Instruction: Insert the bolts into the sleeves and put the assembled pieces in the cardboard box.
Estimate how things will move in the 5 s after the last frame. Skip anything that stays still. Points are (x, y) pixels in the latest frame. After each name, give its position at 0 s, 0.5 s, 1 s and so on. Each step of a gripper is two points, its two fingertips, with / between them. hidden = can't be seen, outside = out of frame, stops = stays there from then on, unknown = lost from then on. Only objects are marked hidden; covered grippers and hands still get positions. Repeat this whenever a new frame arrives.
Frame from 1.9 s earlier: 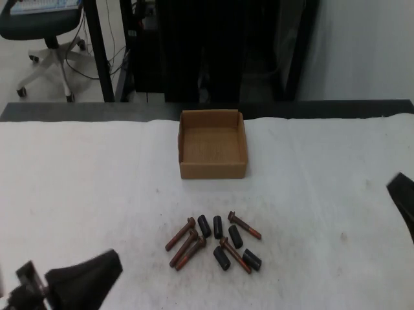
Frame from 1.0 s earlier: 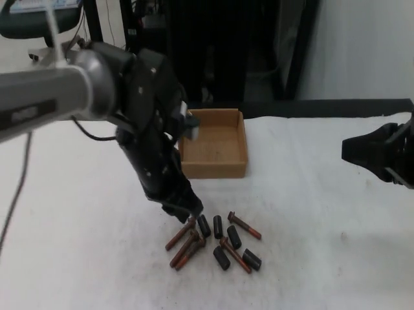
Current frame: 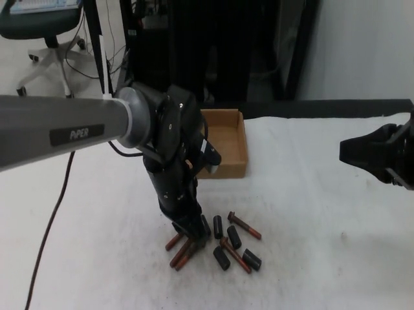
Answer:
rusty bolt: (180, 234) (180, 234) (180, 234) (178, 202) (175, 170) (107, 59) (90, 96) (102, 163) (103, 157) stops
left gripper: (183, 225)/(200, 240) (182, 228)/(197, 242) (180, 231)/(195, 244) (179, 198)/(195, 213) (178, 165)/(195, 181) (116, 55)/(128, 69) (100, 87)/(109, 107) (110, 153)/(120, 176) (113, 148)/(122, 171) stops
right gripper: (342, 144)/(340, 158) (342, 144)/(340, 158) (342, 144)/(340, 158) (321, 165)/(321, 179) (301, 186)/(301, 199) (257, 261)/(246, 271) (257, 231)/(244, 241) (261, 256)/(248, 265) (258, 253)/(245, 263) (260, 257)/(245, 268) (261, 262)/(246, 277)

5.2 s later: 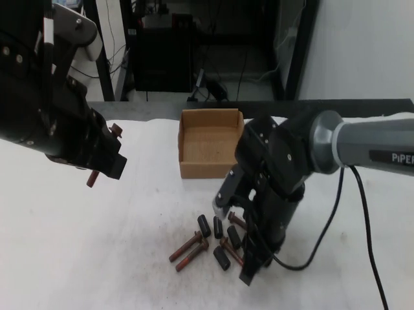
rusty bolt: (104, 155) (104, 155) (104, 155) (118, 119) (154, 31) (189, 37) (224, 68) (226, 66) (234, 85) (237, 85) (241, 85)
black sleeve: hidden (250, 259) (249, 257) (250, 219) (254, 127) (248, 121) (239, 136) (239, 135) (235, 142) stops
rusty bolt: (235, 254) (234, 253) (230, 250) stops
left gripper: (114, 145)/(122, 169) (114, 145)/(122, 169) (114, 145)/(122, 169) (126, 109)/(134, 129) (157, 18)/(162, 28) (191, 20)/(196, 31) (226, 44)/(232, 59) (228, 42)/(234, 57) (239, 59)/(244, 72) (242, 59)/(247, 72) (245, 60)/(251, 73)
right gripper: (261, 264)/(246, 280) (264, 269)/(250, 290) (259, 265)/(246, 285) (256, 224)/(246, 243) (253, 126)/(249, 143) (246, 119)/(242, 138) (237, 134)/(232, 156) (237, 132)/(232, 154) (234, 138)/(228, 160) stops

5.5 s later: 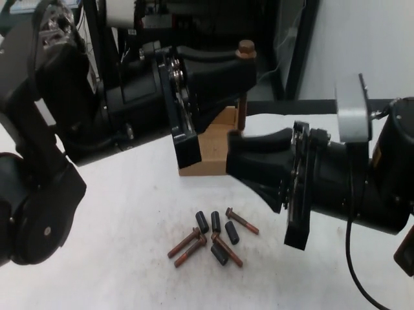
rusty bolt: (244, 85) (242, 86) (241, 87) (240, 93) (239, 114) (238, 135) (239, 111) (221, 106) (206, 123) (207, 133) (211, 141)
black sleeve: (234, 147) (236, 142) (237, 138) (238, 134) (238, 135) (238, 135) (238, 106) (219, 99) (204, 117) (206, 128) (211, 137)
left gripper: (248, 60)/(254, 73) (247, 62)/(255, 77) (245, 64)/(256, 82) (243, 66)/(255, 86) (239, 69)/(249, 89) (234, 71)/(244, 92) (181, 36)/(188, 54) (146, 138)/(154, 157) (136, 187)/(146, 205) (147, 204)/(153, 227) (161, 219)/(164, 249)
right gripper: (234, 143)/(228, 163) (234, 137)/(229, 158) (234, 132)/(229, 152) (235, 127)/(230, 148) (235, 128)/(230, 148) (235, 128)/(230, 148) (237, 100)/(230, 115) (219, 95)/(207, 104) (205, 112)/(192, 117) (224, 98)/(206, 103) (252, 75)/(227, 82)

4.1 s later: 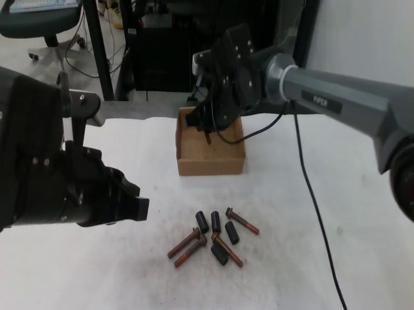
rusty bolt: (204, 127) (208, 135) (212, 143) (212, 143) (212, 143) (212, 143) (212, 143) (212, 143) (212, 143) (212, 143) hidden
black sleeve: (202, 121) (207, 130) (212, 138) (211, 138) (211, 138) (211, 138) (211, 138) (211, 138) (211, 138) (211, 138) hidden
rusty bolt: (184, 243) (184, 243) (184, 243) (184, 243) (184, 243) (184, 243) (188, 246) (190, 249) (177, 192) (128, 94) (89, 124)
rusty bolt: (191, 251) (191, 251) (191, 251) (191, 251) (191, 251) (191, 251) (194, 255) stops
left gripper: (135, 192)/(145, 210) (149, 207)/(155, 232) (164, 222)/(166, 253) (186, 221)/(199, 236) (191, 227)/(206, 240) (184, 235)/(201, 252) (186, 241)/(204, 259) (189, 245)/(208, 261) (179, 185)/(197, 203) (137, 84)/(152, 108) (103, 114)/(116, 148)
right gripper: (202, 116)/(190, 121) (230, 93)/(211, 99) (257, 70)/(232, 77) (298, 94)/(284, 90) (380, 129)/(373, 147) (378, 147)/(373, 162) (376, 150)/(372, 164) (375, 150)/(371, 164) (357, 154)/(352, 169) (281, 186)/(272, 194) (211, 205)/(195, 200)

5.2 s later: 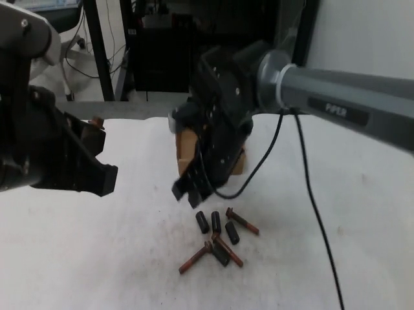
rusty bolt: (83, 154) (83, 155) (83, 157) (83, 157) (83, 158) hidden hidden hidden (181, 1) (185, 1) (198, 4)
black sleeve: (202, 222) (202, 222) (202, 222) (202, 222) (202, 222) (201, 181) (200, 140) (205, 114) (219, 111) (215, 91) (213, 88)
right gripper: (196, 201)/(177, 192) (199, 212)/(179, 205) (202, 223)/(181, 218) (203, 227)/(182, 223) (204, 229)/(182, 226) (204, 184)/(187, 187) (203, 140)/(191, 148) (208, 112)/(199, 125) (219, 107)/(212, 128) (213, 86)/(206, 105) (210, 83)/(203, 102)

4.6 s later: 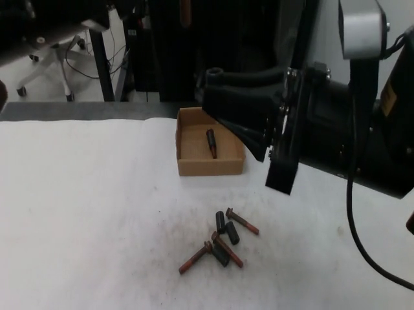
rusty bolt: (186, 1) (200, 5) (215, 8) (221, 9) (221, 10) (222, 16) (223, 16) (223, 17) (223, 17) (223, 17) (223, 21)
black sleeve: (214, 87) (212, 89) (210, 91) (212, 90) (214, 83) (215, 75) (223, 84) (223, 79) stops
right gripper: (212, 81)/(204, 100) (210, 84)/(203, 102) (208, 86)/(202, 104) (210, 84)/(203, 103) (211, 77)/(205, 96) (212, 68)/(206, 88) (220, 77)/(214, 95) stops

